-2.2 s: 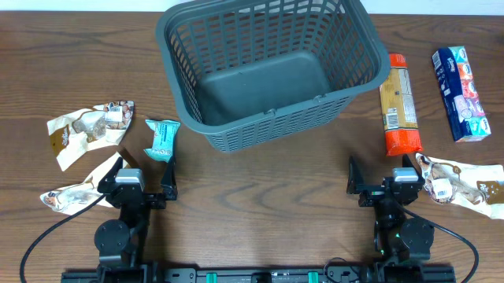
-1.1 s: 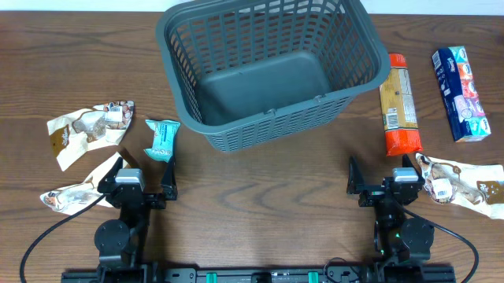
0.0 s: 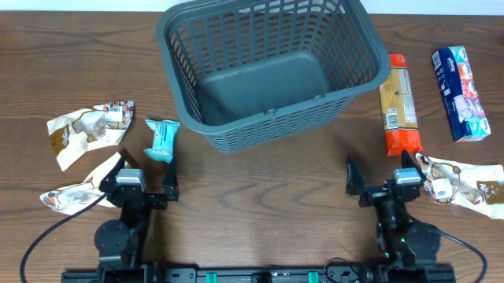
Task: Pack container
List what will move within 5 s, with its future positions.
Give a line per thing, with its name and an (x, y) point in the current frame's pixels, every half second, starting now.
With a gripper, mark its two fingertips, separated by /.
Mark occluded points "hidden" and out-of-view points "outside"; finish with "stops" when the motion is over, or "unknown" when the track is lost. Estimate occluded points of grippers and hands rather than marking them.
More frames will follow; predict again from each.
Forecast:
robot's left gripper: (126, 159)/(169, 161) (190, 173)/(216, 200) (208, 194)/(221, 221) (192, 199)/(212, 236) (106, 199)/(160, 201) (104, 162)/(155, 158) (106, 164)/(154, 153) (126, 167)/(171, 160) (179, 169)/(220, 169) (226, 181)/(273, 188) (234, 177)/(282, 181)
robot's right gripper: (351, 158)/(395, 152) (388, 157)/(451, 144) (361, 216)/(416, 158) (405, 142)/(470, 128) (386, 95)/(443, 86) (384, 93)/(441, 80) (380, 70)/(434, 53) (364, 61)/(411, 43) (367, 49)/(414, 32) (356, 41)/(399, 25) (341, 44)/(376, 32)

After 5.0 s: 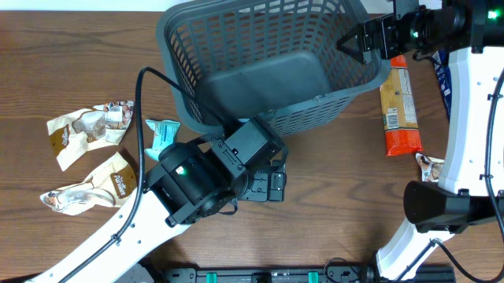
grey plastic basket: (272, 72) (272, 72) (272, 72) (272, 72) (272, 72) (272, 72) (289, 67) (296, 65) (300, 64) (302, 63) (304, 62)
robot's left gripper: (234, 177)/(282, 181) (257, 172)/(261, 172) (253, 164)/(254, 164) (250, 157)/(251, 157) (250, 155)/(251, 155) (237, 144)/(238, 144) (231, 134)/(232, 134) (233, 131)/(233, 131) (232, 123)/(233, 123) (220, 115)/(221, 114) (223, 109)/(224, 109)
robot's right gripper: (341, 44)/(376, 32) (340, 44)/(340, 44) (339, 43)/(339, 43) (335, 64)/(335, 64) (335, 64)/(335, 64) (336, 64)/(336, 64) (356, 66)/(356, 66) (361, 71)/(361, 71) (359, 76)/(359, 76) (359, 78)/(359, 78) (358, 80)/(358, 80)

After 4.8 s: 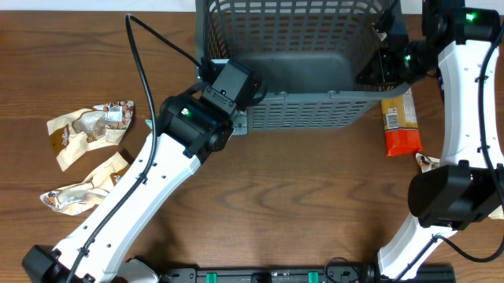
robot's left gripper: (223, 110)/(224, 110) (220, 111)/(226, 111) (210, 113)/(232, 114) (193, 123)/(234, 127) (125, 152)/(182, 153) (94, 175)/(154, 175) (91, 179)/(151, 179) stops
robot's right gripper: (358, 80)/(358, 80) (358, 80)/(358, 80) (344, 63)/(378, 60) (355, 51)/(393, 44) (435, 55)/(502, 54) (501, 55)/outside (463, 59)/outside (427, 81)/(468, 78) (418, 93)/(456, 94) (406, 94)/(442, 96) (397, 96)/(432, 98)

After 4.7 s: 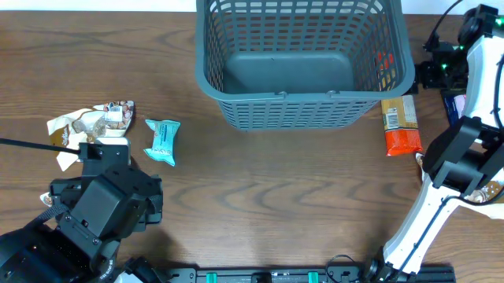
orange spaghetti packet: (399, 105) (400, 105) (400, 105) (404, 100) (424, 78) (444, 57) (461, 33) (444, 9) (376, 14) (361, 27) (360, 36)
robot's right gripper: (402, 92)/(438, 93) (391, 107)/(424, 109) (380, 121)/(412, 122) (398, 120)/(401, 120) (400, 117)/(401, 117) (437, 78)/(438, 78) (462, 28)/(464, 28) outside outside (354, 26)/(356, 26) (359, 39)/(360, 39)

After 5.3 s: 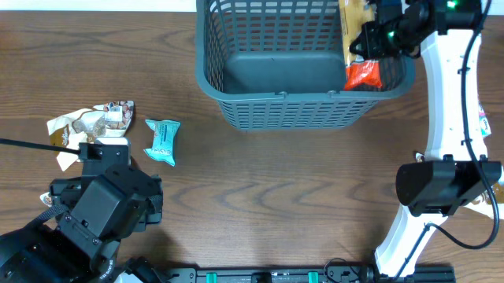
orange spaghetti packet: (358, 39) (352, 46) (342, 55) (332, 64) stops
robot's right gripper: (355, 51)/(356, 51) (348, 58)/(359, 56) (342, 52)/(365, 48) outside (494, 13)/outside outside (471, 80)/outside (459, 96)/(497, 93) (450, 105)/(485, 104) (439, 116)/(472, 117) (458, 112)/(463, 113)

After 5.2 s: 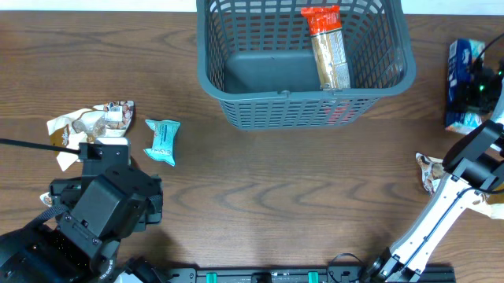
blue tissue multipack: (465, 86) (490, 24) (455, 3) (405, 9) (369, 25) (360, 34) (349, 44) (342, 52) stops
robot's right gripper: (457, 106)/(462, 107) (492, 9)/(500, 9) outside outside (353, 34)/(360, 33) (344, 52)/(350, 51) (337, 57)/(362, 53) (330, 49)/(367, 40) outside outside outside

